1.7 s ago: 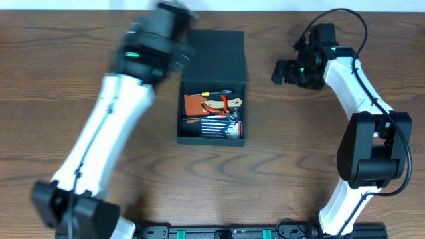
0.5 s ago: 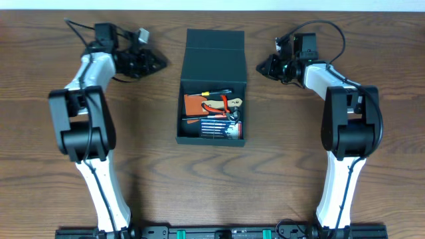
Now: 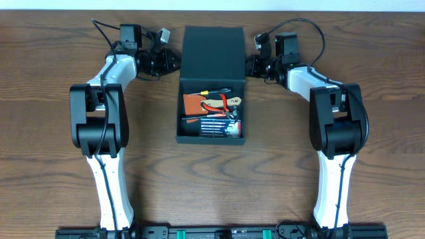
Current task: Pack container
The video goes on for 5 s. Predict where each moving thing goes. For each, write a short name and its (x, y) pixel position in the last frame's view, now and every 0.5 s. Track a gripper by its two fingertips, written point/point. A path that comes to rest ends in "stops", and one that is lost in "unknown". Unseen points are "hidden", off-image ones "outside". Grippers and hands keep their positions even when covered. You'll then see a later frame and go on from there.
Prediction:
dark green box with hinged lid: (212, 86) (213, 97) (214, 107) (215, 116) stops
left gripper: (183, 60)/(183, 63) (177, 66)/(176, 69) (171, 71)/(170, 75) (167, 80)/(166, 84) (172, 103)/(171, 106) (184, 121)/(182, 124) (190, 130)/(188, 133) (147, 131)/(164, 134) (60, 142)/(115, 144) (45, 179)/(104, 178) (50, 185)/(113, 189)
right gripper: (244, 67)/(244, 64) (250, 69)/(250, 66) (257, 72)/(257, 68) (260, 79)/(259, 76) (250, 109)/(248, 105) (240, 129)/(238, 125) (240, 131)/(238, 127) (271, 112)/(287, 107) (335, 99)/(387, 92) (347, 141)/(400, 134) (329, 159)/(382, 146)

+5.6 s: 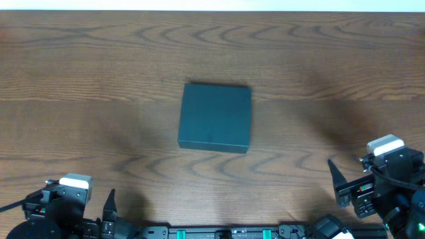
left gripper: (50, 185)/(113, 189) (50, 185)/(113, 189) (50, 185)/(113, 189) (50, 185)/(113, 189) (50, 185)/(113, 189) (50, 185)/(113, 189) (50, 185)/(113, 189) (50, 185)/(113, 191) (49, 159)/(105, 151) (90, 150)/(132, 140) (95, 151)/(137, 144)
right gripper: (328, 159)/(382, 146) (328, 148)/(380, 140) (329, 136)/(378, 134) (325, 130)/(373, 132) (319, 134)/(364, 135) (313, 137)/(355, 137) stops

